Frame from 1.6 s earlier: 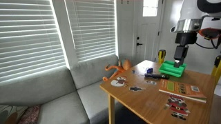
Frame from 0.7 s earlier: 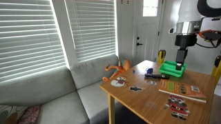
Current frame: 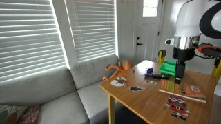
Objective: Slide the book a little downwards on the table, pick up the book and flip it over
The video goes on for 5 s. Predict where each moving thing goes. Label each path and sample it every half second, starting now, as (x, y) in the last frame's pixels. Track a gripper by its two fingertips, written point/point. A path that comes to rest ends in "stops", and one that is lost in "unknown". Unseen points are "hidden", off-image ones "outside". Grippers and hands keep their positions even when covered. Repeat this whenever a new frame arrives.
orange and yellow book: (181, 90) (181, 90) (181, 90) (181, 90) (182, 90) (185, 91) (191, 93) (195, 94) stops
gripper: (178, 75)/(177, 83) (178, 76)/(178, 84) (180, 82)/(183, 91) (180, 87)/(182, 93) (181, 91)/(181, 92) (185, 93)/(185, 93) (196, 96)/(196, 96) (199, 95)/(200, 98) (197, 87)/(203, 96) (198, 85)/(207, 96) (205, 83)/(219, 98)

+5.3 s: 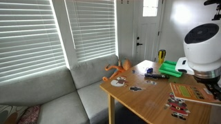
orange and yellow book: (195, 94) (195, 94) (195, 94) (195, 94) (195, 94) (195, 94) (194, 93) (191, 91) (189, 89) (182, 85) (174, 76)
gripper: (200, 82)/(216, 97) (198, 82)/(215, 98) (201, 83)/(218, 99) (203, 86)/(218, 103) (207, 89)/outside (212, 92)/outside (215, 95)/outside (217, 97)/(220, 100) (216, 93)/(217, 94) (206, 84)/(208, 86) (196, 76)/(198, 77)

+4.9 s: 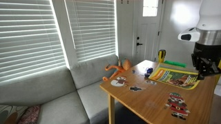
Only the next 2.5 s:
orange and yellow book: (175, 76) (172, 73) (178, 80) (185, 87) (189, 91) (190, 97)
gripper: (199, 77)/(200, 79) (194, 78)/(195, 79) (201, 86)/(203, 87) (211, 90)/(212, 91) (214, 90)/(216, 91) (211, 84)/(216, 89)

